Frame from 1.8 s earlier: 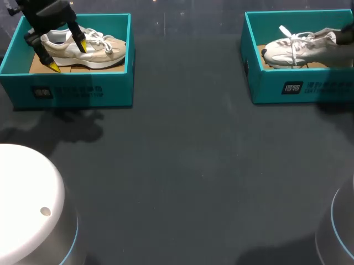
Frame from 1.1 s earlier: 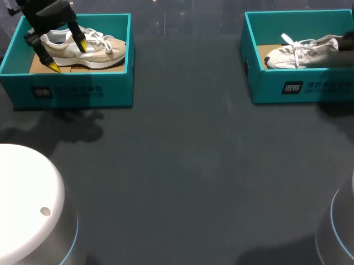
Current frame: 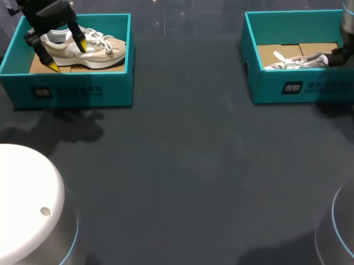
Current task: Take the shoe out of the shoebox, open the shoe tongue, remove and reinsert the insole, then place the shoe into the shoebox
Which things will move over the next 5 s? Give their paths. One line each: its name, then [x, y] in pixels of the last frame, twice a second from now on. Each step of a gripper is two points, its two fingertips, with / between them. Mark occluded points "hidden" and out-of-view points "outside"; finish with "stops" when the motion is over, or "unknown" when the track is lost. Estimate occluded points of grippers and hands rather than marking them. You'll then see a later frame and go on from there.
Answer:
robot's left gripper: [82, 54]/[60, 72] [82, 54]/[60, 72] [82, 54]/[60, 72] [82, 54]/[60, 72] [82, 54]/[60, 72] [82, 54]/[60, 72] [82, 54]/[60, 72] [82, 54]/[60, 72] [82, 54]/[59, 72] [66, 42]/[39, 57] [60, 35]/[31, 43]
robot's right gripper: [350, 68]/outside [348, 71]/[352, 70] [348, 71]/[352, 70] [345, 73]/[350, 72] [341, 71]/[352, 69] [334, 71]/outside [332, 61]/outside [337, 53]/outside [337, 48]/outside [338, 45]/outside [338, 45]/outside

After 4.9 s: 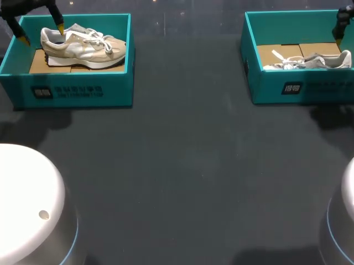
beige and white sneaker: [82, 48] [82, 48] [82, 48] [82, 48] [82, 48] [82, 48] [82, 48] [82, 48] [82, 48] [82, 47] [77, 43]
robot's left gripper: [60, 35]/[31, 44] [50, 27]/[21, 30] [47, 18]/[19, 19] [52, 26]/[26, 24] [53, 29]/[31, 28] [55, 37]/[34, 36] [55, 44]/[36, 43] [56, 49]/[38, 47] [53, 50]/[41, 49] [47, 49]/[42, 49] [41, 45]/[36, 45]

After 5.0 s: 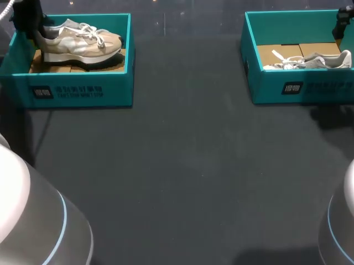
beige and white sneaker: [77, 43] [73, 25] [70, 8] [72, 0] [85, 16] [107, 58] [129, 99] [149, 124] [159, 134] [176, 144] [198, 161]
robot's left gripper: [41, 45]/[36, 45] [35, 31]/[31, 30] [28, 10]/[23, 10] outside [31, 9]/[25, 9] [46, 45]/[39, 44] [70, 90]/[64, 88] [96, 115]/[89, 114] [100, 118]/[93, 116] [119, 133]/[113, 132] [145, 153]/[139, 153]

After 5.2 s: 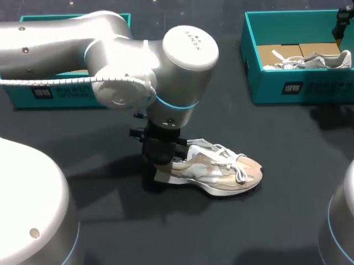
robot's left gripper: [153, 159]/[147, 158] [160, 164]/[155, 163] [161, 168]/[152, 167] [177, 160]/[146, 159] [159, 138]/[126, 148] [151, 132]/[121, 148] [131, 126]/[109, 149] [123, 132]/[109, 155] [118, 143]/[110, 167] [117, 147]/[111, 172] [121, 149]/[117, 173]

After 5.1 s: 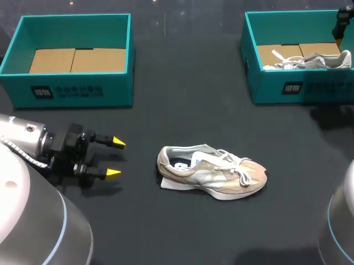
robot's left gripper: [124, 149]/[120, 173] [137, 151]/[134, 175] [148, 154]/[146, 178] [157, 157]/[156, 181] [164, 157]/[163, 182] [170, 157]/[169, 181] [176, 158]/[173, 182] [181, 159]/[178, 183] [183, 160]/[180, 182] stops

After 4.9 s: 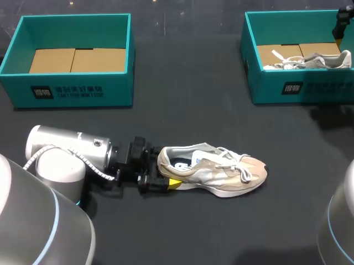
robot's right gripper: [338, 45]/outside [338, 45]/outside [335, 46]/outside [307, 57]/[341, 54] [257, 91]/[293, 90] [228, 111]/[264, 111] [212, 128]/[247, 128] [205, 142]/[240, 140] [204, 149]/[239, 145] [195, 155]/[228, 151] [190, 161]/[221, 155]

